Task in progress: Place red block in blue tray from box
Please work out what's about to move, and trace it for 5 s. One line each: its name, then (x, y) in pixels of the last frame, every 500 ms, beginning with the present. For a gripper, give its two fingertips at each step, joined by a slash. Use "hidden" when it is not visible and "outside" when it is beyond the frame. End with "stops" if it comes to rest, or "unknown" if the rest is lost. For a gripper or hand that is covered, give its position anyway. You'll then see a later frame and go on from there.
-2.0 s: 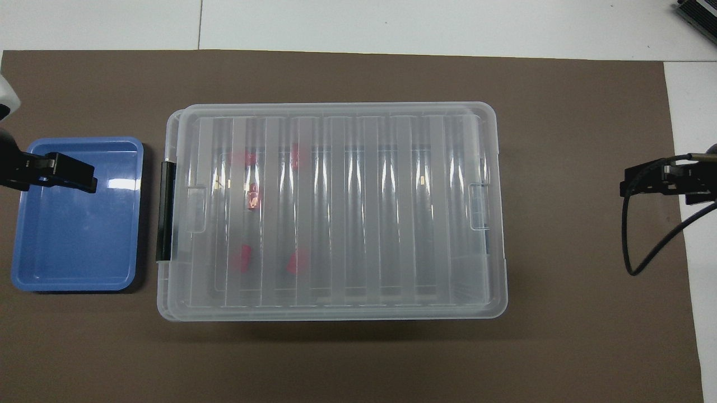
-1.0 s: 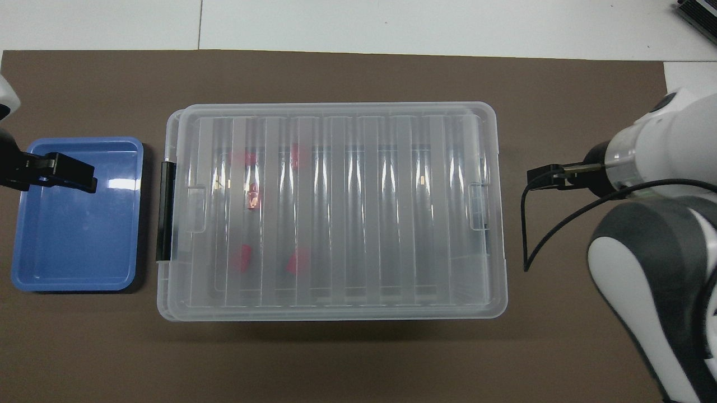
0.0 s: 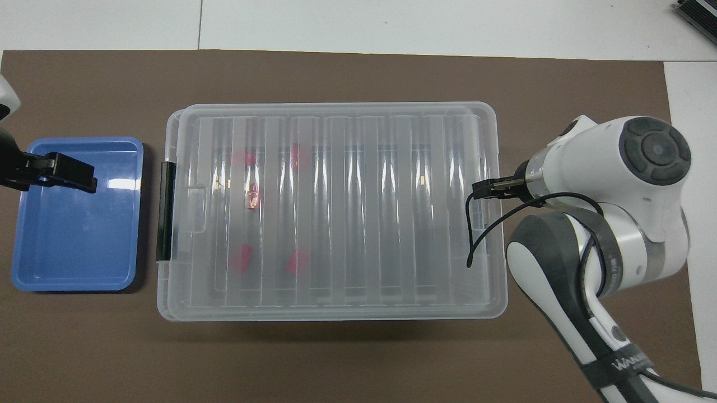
clear plastic box lid: (339, 210) (357, 209) (377, 208) (393, 209) (408, 209) (424, 210) (435, 210) (445, 210) (451, 210) (456, 210) (457, 210)
robot's left gripper: (88, 184)/(25, 183) (88, 185)/(25, 184) (93, 185)/(30, 183) (104, 196)/(41, 194) (171, 182)/(114, 197) (202, 188)/(153, 204) (254, 195)/(211, 209) (261, 192)/(220, 206) (272, 192)/(233, 204) (272, 194)/(234, 202) (271, 199)/(232, 204)
robot's right gripper: (529, 189)/(484, 193) (554, 185)/(509, 189) (573, 185)/(527, 188) (589, 189)/(542, 191) (606, 193)/(559, 192) (623, 196)/(575, 194) (634, 199)/(586, 197) (644, 201)/(595, 199) (652, 203)/(602, 201) (661, 205)/(611, 203) (663, 205)/(612, 203)

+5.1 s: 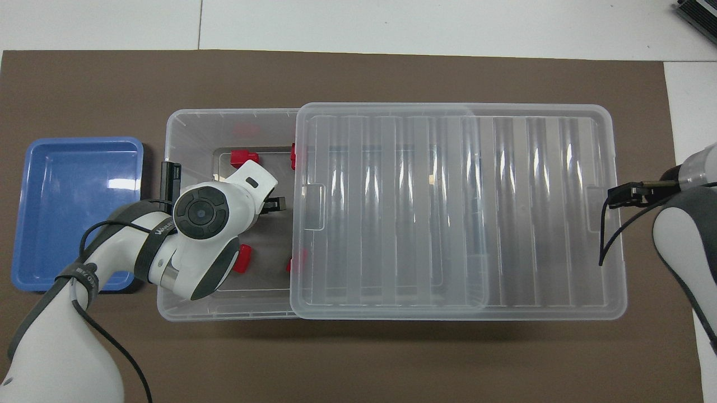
red block: hidden hidden hidden hidden hidden hidden (137, 183) (53, 188) (18, 196) (36, 194) (59, 192)
robot's left gripper: (271, 201)/(232, 206) (269, 208)/(237, 210) (262, 207)/(247, 208) (262, 207)/(247, 207) (245, 204)/(229, 204) (221, 206)/(202, 205) (128, 202)/(108, 200) (56, 208)/(35, 205) (24, 217)/(4, 214) (43, 211)/(23, 213) (71, 208)/(53, 211)
robot's right gripper: (664, 205)/(613, 203) (688, 202)/(632, 199) (716, 201)/(654, 198) outside/(666, 206) outside/(659, 205) (708, 213)/(646, 208) (707, 212)/(646, 208) (702, 212)/(641, 208) (702, 210)/(641, 207) (711, 186)/(669, 190) (655, 174)/(654, 174)

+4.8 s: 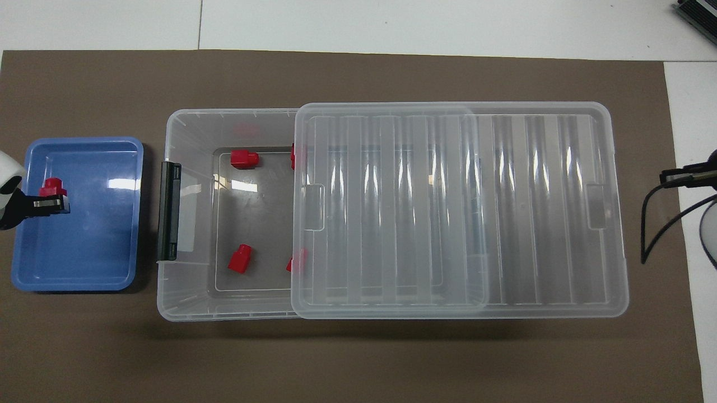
clear plastic box lid: (458, 209) (458, 209) (458, 209) (436, 209) (404, 209) (373, 210) (353, 210) (348, 210) (342, 210) stops
red block: (52, 191) (69, 192) (89, 204) (92, 209) (94, 212) stops
robot's left gripper: (61, 207)/(43, 210) (79, 207)/(63, 210) (98, 216)/(82, 219) (99, 222)/(84, 223) (101, 225)/(86, 226) (104, 231)/(88, 232) (102, 231)/(87, 232) (102, 230)/(87, 230) (103, 226)/(88, 227) (104, 226)/(89, 227) (114, 226)/(72, 227)
robot's right gripper: (677, 178)/(664, 180) (643, 176)/(642, 176) (624, 176)/(624, 176) (594, 173)/(594, 173) (562, 173)/(561, 173) (531, 176)/(531, 176) (513, 179)/(513, 179) (511, 179)/(511, 179) (505, 180)/(505, 180) stops

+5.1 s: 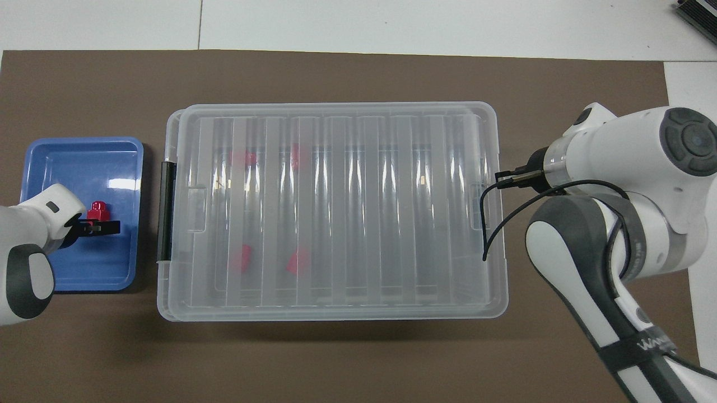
robot's left gripper: (112, 224)/(70, 225) (84, 210)/(37, 210) (69, 200)/(15, 197) (58, 212)/outside (76, 210)/(15, 213) (100, 212)/(41, 217) (99, 213)/(38, 216) (93, 199)/(29, 201) (134, 207)/(71, 205) (140, 208)/(80, 209) (136, 203)/(76, 205)
robot's right gripper: (508, 180)/(507, 180) (593, 179)/(576, 181) (708, 198)/(647, 192) (706, 205)/(645, 197) (697, 203)/(635, 198) stops

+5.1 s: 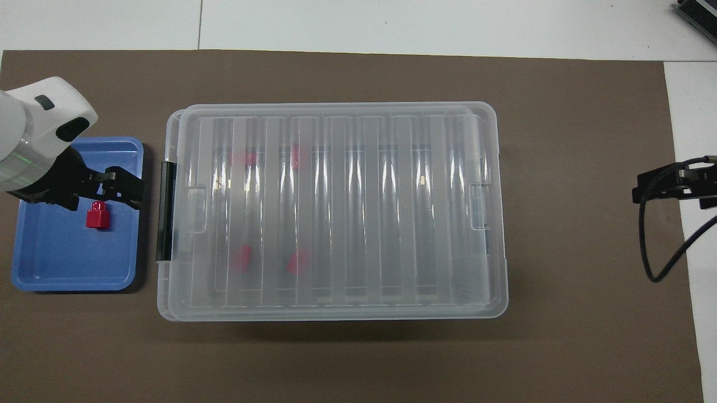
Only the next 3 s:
robot's left gripper: (135, 201)/(75, 203) (109, 177)/(49, 176) (99, 161)/(38, 158) (100, 162)/(40, 159) (76, 184)/(11, 181) (65, 184)/outside (72, 181)/(6, 179)

